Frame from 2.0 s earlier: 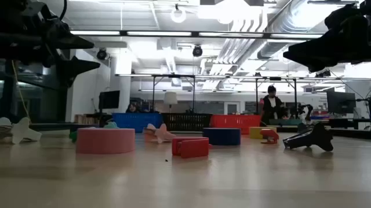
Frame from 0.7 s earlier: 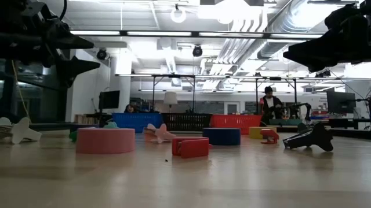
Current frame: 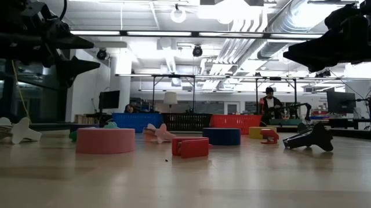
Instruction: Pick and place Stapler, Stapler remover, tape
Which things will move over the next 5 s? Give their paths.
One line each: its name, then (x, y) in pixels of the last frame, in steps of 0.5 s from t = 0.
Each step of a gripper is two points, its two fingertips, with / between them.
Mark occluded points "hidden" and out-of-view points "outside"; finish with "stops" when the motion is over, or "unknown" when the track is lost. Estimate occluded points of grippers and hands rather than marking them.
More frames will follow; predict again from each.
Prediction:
robot's right gripper: (288, 51)/(283, 56) (288, 51)/(283, 56) (288, 51)/(283, 56) (288, 51)/(283, 56) (284, 52)/(283, 61) (287, 59)/(294, 66) (274, 75)/(284, 80) (270, 97)/(281, 101) (270, 117)/(283, 119) (267, 127)/(280, 129) (268, 132)/(281, 133)

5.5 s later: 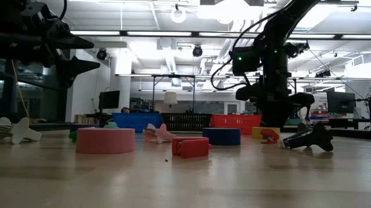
yellow tape roll: (266, 133) (257, 116) (247, 99) (241, 90) (228, 98) hidden hidden hidden hidden hidden hidden
robot's right gripper: (273, 133)/(277, 133) (269, 125)/(271, 125) (252, 100)/(254, 101) (245, 92)/(247, 92) (233, 100)/(235, 100) (233, 115)/(234, 115) (230, 119)/(233, 119) (226, 122)/(231, 122) (222, 121)/(231, 122) (220, 116)/(233, 118) (220, 104)/(232, 108)

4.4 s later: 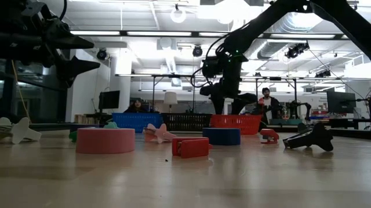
blue tape roll: (221, 136) (221, 136) (221, 136) (221, 136) (221, 136) (221, 136) (221, 136) (222, 136) (230, 134) (241, 113) (249, 91)
robot's right gripper: (220, 119)/(233, 121) (220, 107)/(232, 110) (224, 91)/(234, 96) (235, 84)/(239, 88) (238, 83)/(241, 87) (238, 107)/(247, 110) (227, 118)/(240, 122) (225, 137)/(238, 139) (236, 140)/(242, 140) (246, 115)/(247, 115) (251, 90)/(252, 91)

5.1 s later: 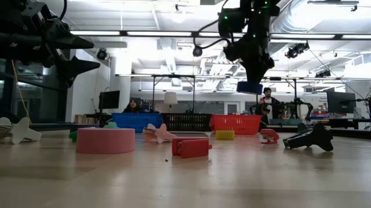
blue tape roll: (250, 88) (243, 94) (243, 114) hidden hidden hidden hidden hidden hidden hidden hidden
robot's right gripper: (253, 91)/(254, 91) (246, 95)/(247, 95) (247, 114)/(249, 114) (248, 122)/(249, 121) (248, 124)/(249, 123) (246, 124)/(250, 123) (238, 111)/(245, 109) (224, 99)/(230, 100) (222, 96)/(225, 98) (227, 91)/(227, 96) (232, 88)/(230, 93)

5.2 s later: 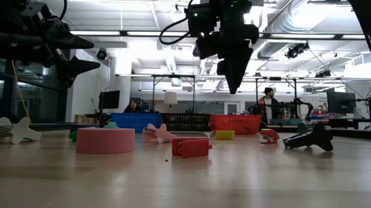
small yellow stapler: (225, 135) (225, 135) (225, 135) (225, 135) (225, 135) (225, 135) (217, 120) (209, 108) (201, 98) (194, 88) (192, 103)
robot's right gripper: (239, 87)/(235, 93) (235, 103)/(232, 107) (232, 128)/(227, 128) (232, 133)/(228, 132) (227, 139)/(224, 137) (226, 139)/(225, 138) (219, 124)/(219, 124) (201, 85)/(200, 85) (196, 79)/(196, 79) (192, 89)/(193, 90) (189, 104)/(191, 105)

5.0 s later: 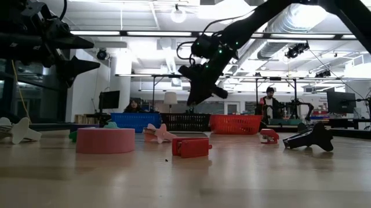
small yellow stapler: (192, 103) (193, 109) (197, 110) hidden hidden hidden hidden hidden hidden hidden hidden
robot's right gripper: (189, 104)/(191, 105) (191, 109)/(194, 110) (194, 110)/(197, 112) (194, 111)/(197, 112) (191, 114)/(195, 116) (187, 115)/(194, 118) (184, 108)/(194, 113) (195, 95)/(201, 100) (217, 84)/(218, 89) (258, 85)/(259, 92) (289, 102)/(279, 107)

